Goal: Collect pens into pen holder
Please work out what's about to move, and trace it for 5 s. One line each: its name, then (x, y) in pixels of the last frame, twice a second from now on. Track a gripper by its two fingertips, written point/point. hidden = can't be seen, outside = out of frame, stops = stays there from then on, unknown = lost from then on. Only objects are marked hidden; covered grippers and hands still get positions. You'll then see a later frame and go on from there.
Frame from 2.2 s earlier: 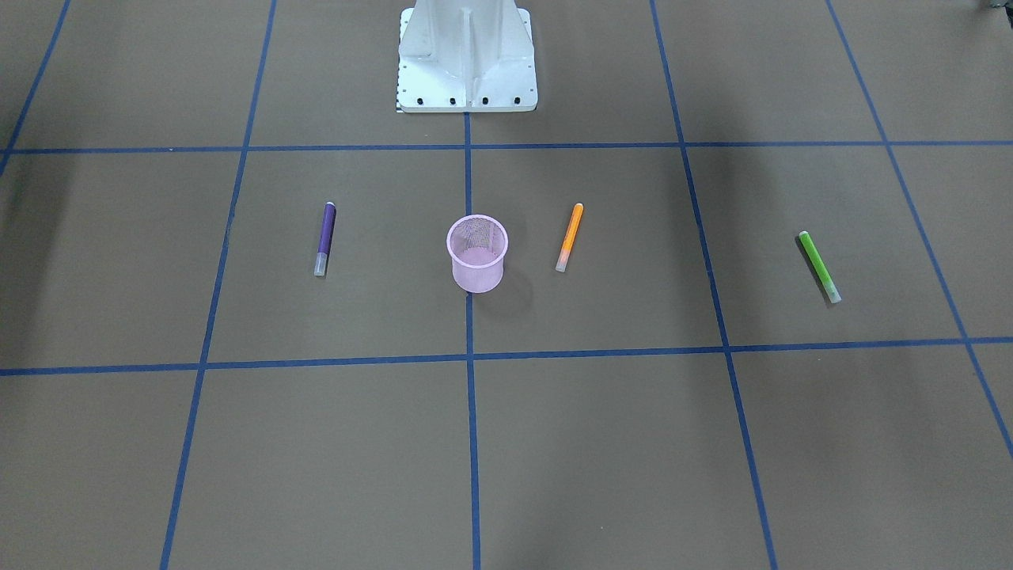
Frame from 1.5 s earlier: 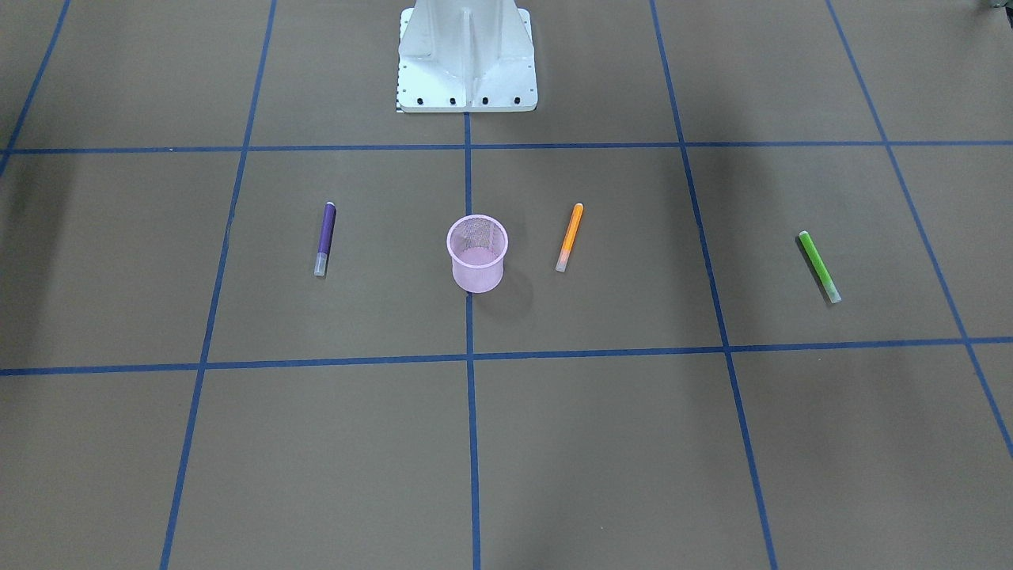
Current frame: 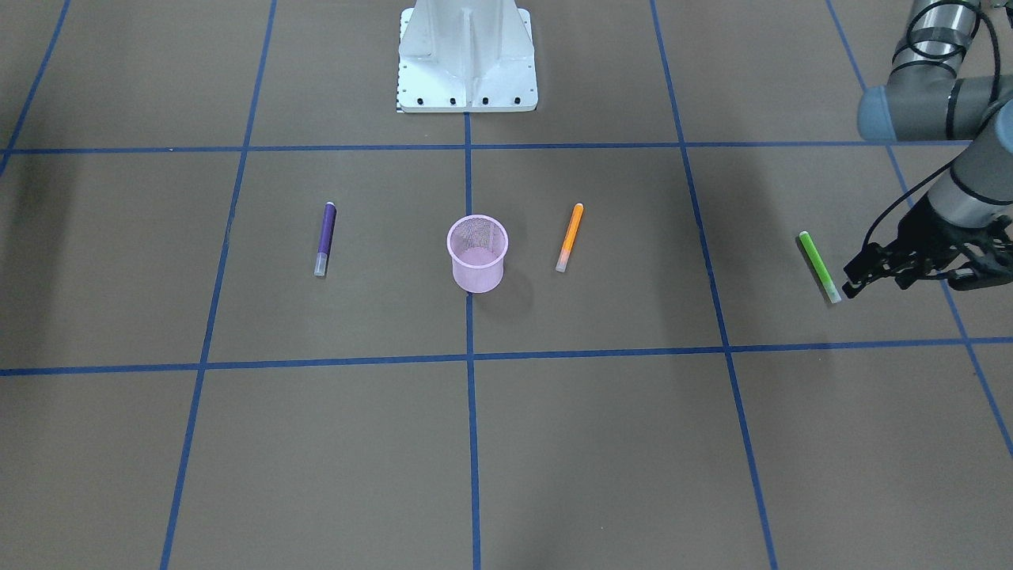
green pen: (818, 268) (818, 268) (818, 268) (818, 268) (818, 268) (817, 275) (778, 284) (724, 294) (696, 293) (678, 290) (679, 291)
robot's left gripper: (896, 288)/(847, 295) (859, 290)/(811, 298) (849, 290)/(807, 296) (843, 291)/(813, 295) (833, 293)/(822, 295) (829, 298)/(820, 299) (819, 343)/(808, 342) (752, 335)/(739, 331) (695, 320)/(682, 315) stops

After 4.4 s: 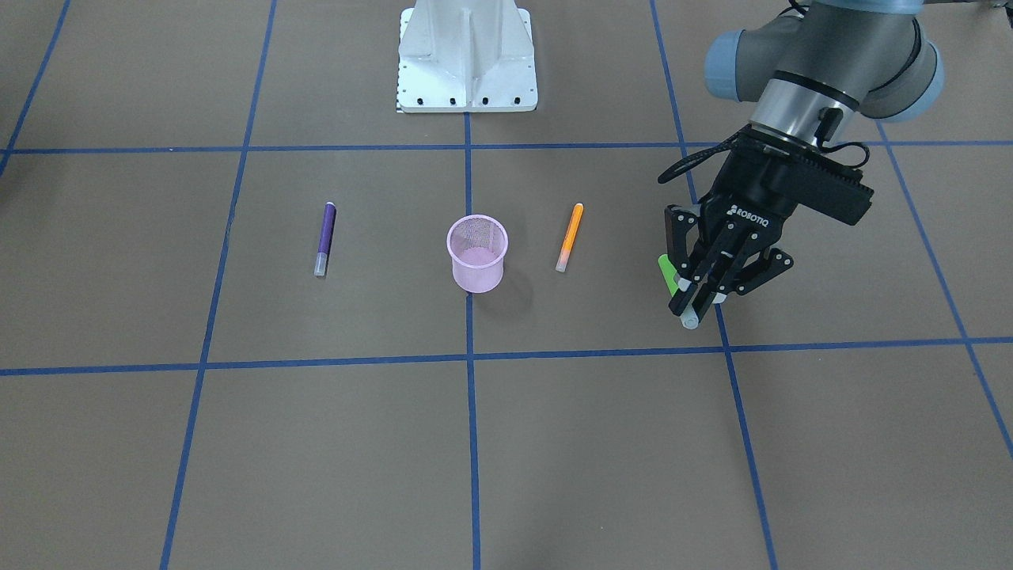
green pen: (677, 290) (679, 291) (680, 292) (681, 293) (682, 293) (682, 293) (672, 288) (619, 270) (538, 243) (486, 232) (477, 245)
robot's left gripper: (690, 319)/(676, 314) (691, 321)/(677, 316) (691, 322)/(678, 317) (693, 322)/(680, 318) (694, 323)/(681, 318) (694, 322)/(681, 317) (692, 319)/(678, 314) (611, 286)/(599, 279) (524, 242)/(514, 234) (474, 249)/(465, 240) (470, 262)/(461, 255)

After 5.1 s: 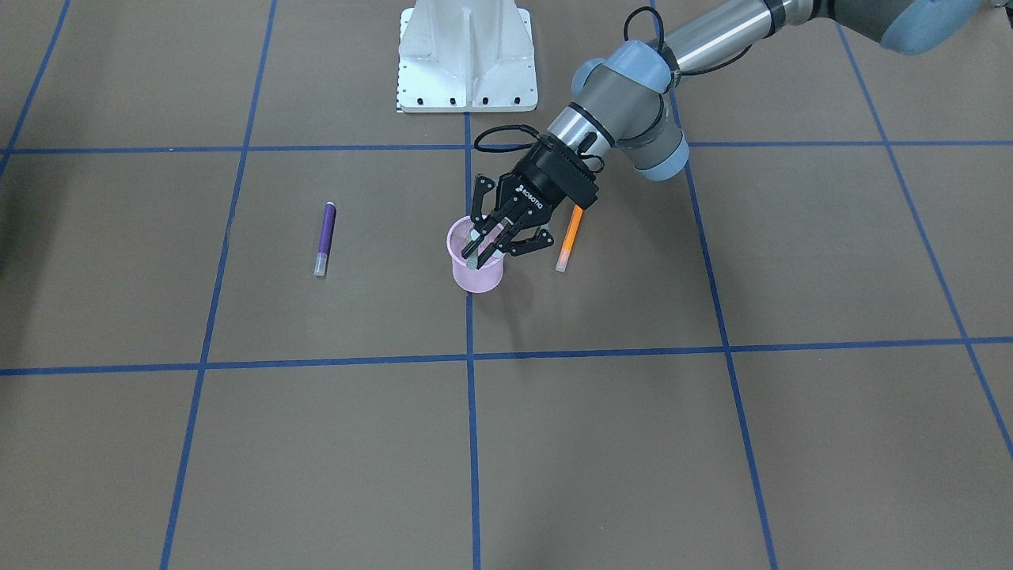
orange pen: (568, 238) (568, 238) (568, 238) (568, 238) (568, 238) (568, 238) (568, 238) (568, 238) (568, 238) (588, 244) (612, 251)
yellow pen: hidden hidden hidden hidden hidden hidden (279, 255) (299, 253) (309, 252) (346, 244) (397, 237)
robot's left gripper: (472, 266)/(463, 259) (474, 271)/(465, 263) (499, 273)/(454, 236) (560, 279)/(503, 253) (609, 252)/(552, 237) (598, 245)/(546, 231) (588, 253)/(542, 242) (575, 255)/(546, 248) (572, 256)/(553, 250) (572, 255)/(562, 253) (618, 268)/(607, 265)
robot's right gripper: outside outside outside outside (84, 257)/(70, 266) (219, 262)/(207, 271) (304, 252)/(292, 261) (316, 250)/(304, 259) (316, 250)/(305, 259) (330, 246)/(319, 255) (406, 232)/(395, 241)

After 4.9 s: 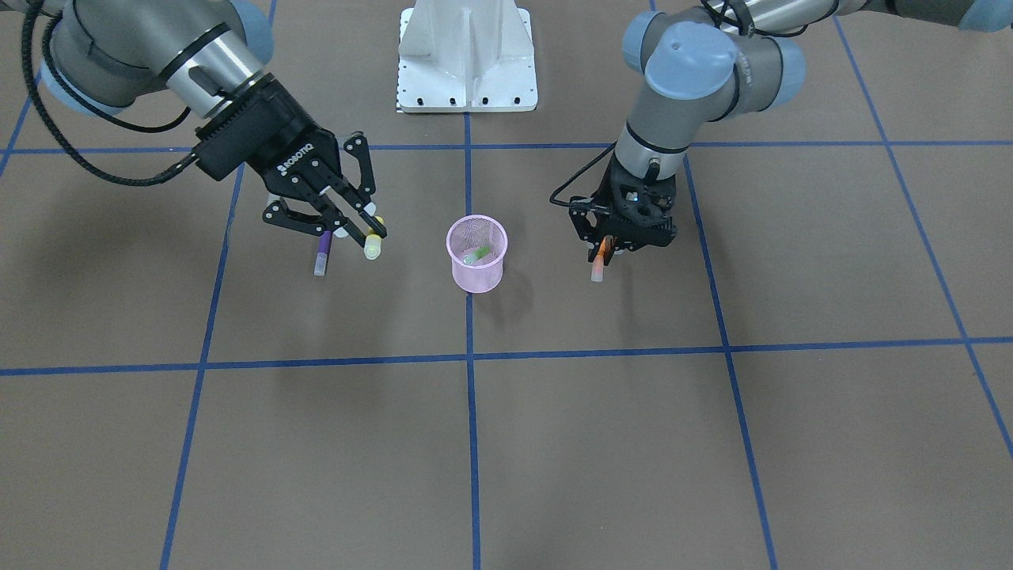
orange pen: (603, 249) (634, 259) (650, 267) (654, 274) (642, 277) (609, 276) (572, 274) (533, 271) (502, 269) (496, 266) (491, 250)
yellow pen: (375, 238) (453, 236) (485, 237) (480, 243) (474, 251) stops
robot's left gripper: (602, 262)/(592, 260) (646, 280)/(634, 277) (657, 287)/(645, 284) (661, 293)/(649, 290) (656, 297)/(644, 294) (624, 299)/(612, 294) (541, 275)/(532, 266) (504, 272)/(496, 264) (506, 286)/(497, 278) (497, 280)/(489, 273) (488, 269)/(480, 262)
robot's right gripper: (381, 236)/(370, 245) (472, 229)/(462, 238) (496, 239)/(486, 245) (502, 224)/(483, 236) (508, 203)/(453, 239) (440, 222)/(377, 244) (375, 238)/(312, 242) (357, 256)/(298, 255) (348, 257)/(291, 255) (352, 267)/(297, 265) (355, 264)/(301, 263)

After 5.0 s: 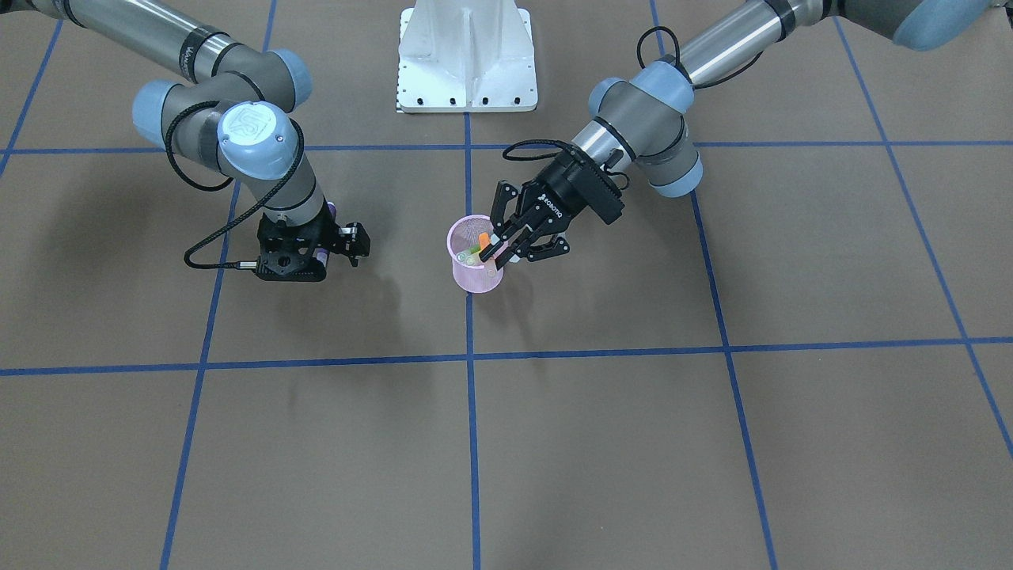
robot's left gripper: (488, 269)/(480, 262) (483, 263)/(470, 250) (502, 263)/(462, 220) (570, 290)/(523, 245) (598, 298)/(549, 254) (602, 299)/(554, 256) (608, 301)/(559, 259) stops
robot's right gripper: (355, 264)/(301, 263) (354, 264)/(302, 263) (352, 264)/(304, 263) (350, 262)/(306, 261) (345, 259)/(302, 258) (340, 259)/(305, 258) stops

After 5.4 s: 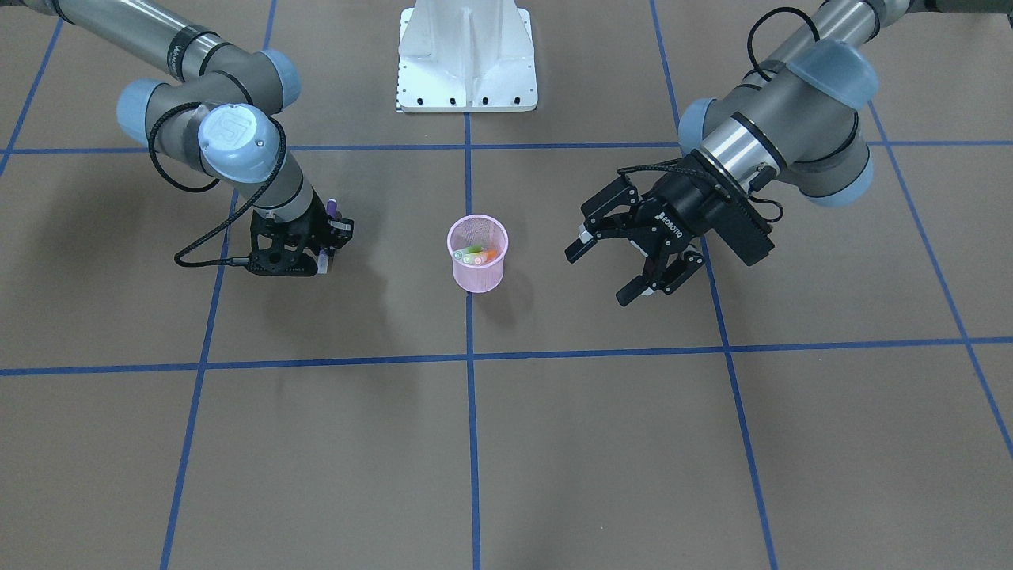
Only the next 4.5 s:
purple pen: (328, 236) (359, 232) (390, 229) (420, 225) (445, 219) (467, 223) (477, 228) (482, 237) (483, 248) (483, 249)
robot's left gripper: (616, 301)/(568, 260) (653, 312)/(605, 273) (817, 344)/(765, 315) (966, 336)/(906, 322) outside/(1001, 343) outside outside outside outside outside
robot's right gripper: (332, 254)/(323, 253) (330, 244)/(319, 245) (373, 242)/(360, 248) (429, 227)/(417, 233) (463, 214)/(451, 220) (483, 233)/(472, 238) (494, 236)/(483, 241) (499, 236)/(480, 244) (512, 208)/(453, 236) (360, 236)/(285, 247)

